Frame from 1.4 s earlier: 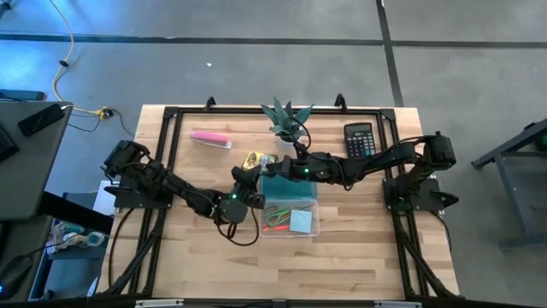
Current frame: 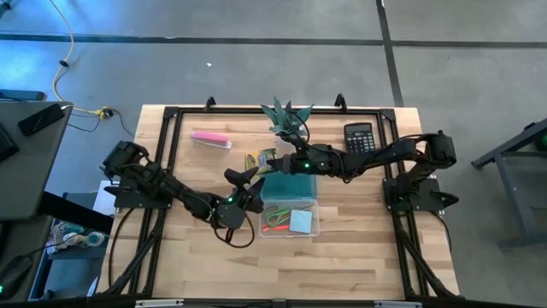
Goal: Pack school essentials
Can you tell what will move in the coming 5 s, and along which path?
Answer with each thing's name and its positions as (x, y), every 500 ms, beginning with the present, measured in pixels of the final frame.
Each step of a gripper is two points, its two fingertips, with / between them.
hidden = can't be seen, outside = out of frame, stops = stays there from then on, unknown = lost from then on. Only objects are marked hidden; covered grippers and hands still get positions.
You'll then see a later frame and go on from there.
yellow crayon box: (261, 161) (280, 167) (299, 173) (306, 184) (292, 200) (286, 213) (289, 216) (294, 218) (298, 219) stops
robot's left gripper: (258, 168)/(264, 178) (255, 173)/(263, 185) (266, 186)/(270, 201) (267, 185)/(269, 200) (266, 181)/(269, 196) (265, 182)/(268, 196) (264, 182)/(266, 196) (264, 182)/(267, 196) (265, 190)/(267, 204) (262, 217)/(262, 232) (256, 231)/(257, 246)
robot's right gripper: (267, 162)/(269, 162) (281, 156)/(283, 155) (310, 165)/(313, 162) (311, 185)/(313, 184) (300, 199)/(301, 199) (290, 211)/(293, 211) (290, 215)/(294, 214) (298, 220)/(303, 216) (310, 215)/(315, 210) (319, 187)/(325, 182) (319, 171)/(325, 166)

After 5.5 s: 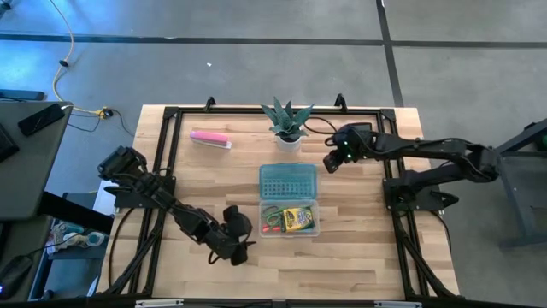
clear pencil case with blue lid: (289, 200) (289, 200) (289, 200) (289, 200) (289, 200) (289, 200) (289, 200) (291, 202) (293, 209) (293, 216) (292, 219)
robot's left gripper: (253, 229)/(256, 242) (251, 225)/(256, 237) (252, 223)/(256, 235) (253, 223)/(257, 235) (257, 226)/(262, 237) stops
robot's right gripper: (326, 157)/(329, 155) (318, 157)/(318, 157) (314, 163)/(314, 163) (312, 163)/(312, 163) (312, 162)/(312, 162) (311, 166)/(311, 166) (311, 164)/(311, 164) (310, 168)/(310, 168) (311, 180)/(311, 180) (310, 197)/(310, 197) (313, 212)/(313, 212)

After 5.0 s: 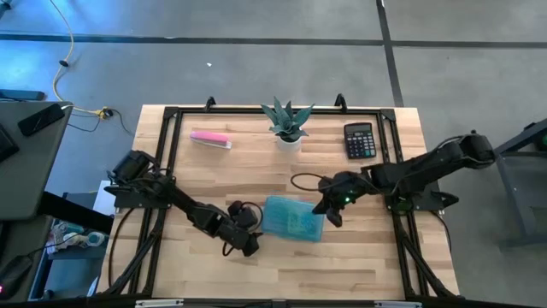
robot's left gripper: (257, 222)/(262, 233) (261, 211)/(266, 225) (272, 208)/(275, 222) (272, 210)/(274, 221) (271, 213)/(272, 217) (269, 213)/(269, 214) (272, 210)/(272, 210) (265, 197)/(265, 197) (251, 193)/(251, 193) (233, 194)/(233, 194) (222, 195)/(222, 195)
robot's right gripper: (313, 212)/(313, 212) (310, 219)/(310, 219) (310, 225)/(310, 225) (309, 218)/(309, 218) (310, 216)/(310, 216) (310, 216)/(310, 216) (309, 211)/(309, 211) (322, 189)/(322, 189) (337, 177)/(337, 177) (346, 172)/(346, 172) (342, 175)/(342, 175)

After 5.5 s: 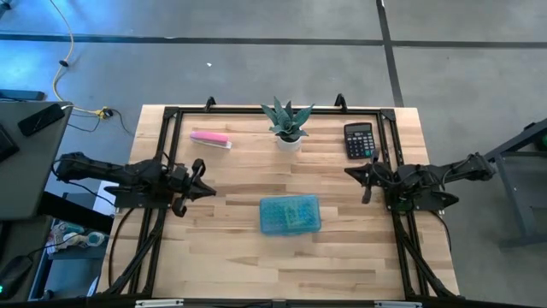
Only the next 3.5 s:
robot's left gripper: (216, 193)/(216, 193) (211, 193)/(211, 193) (213, 187)/(213, 187) (213, 187)/(213, 187) (210, 156)/(210, 156) (210, 154)/(210, 154) (210, 155)/(210, 155) (215, 176)/(215, 176)

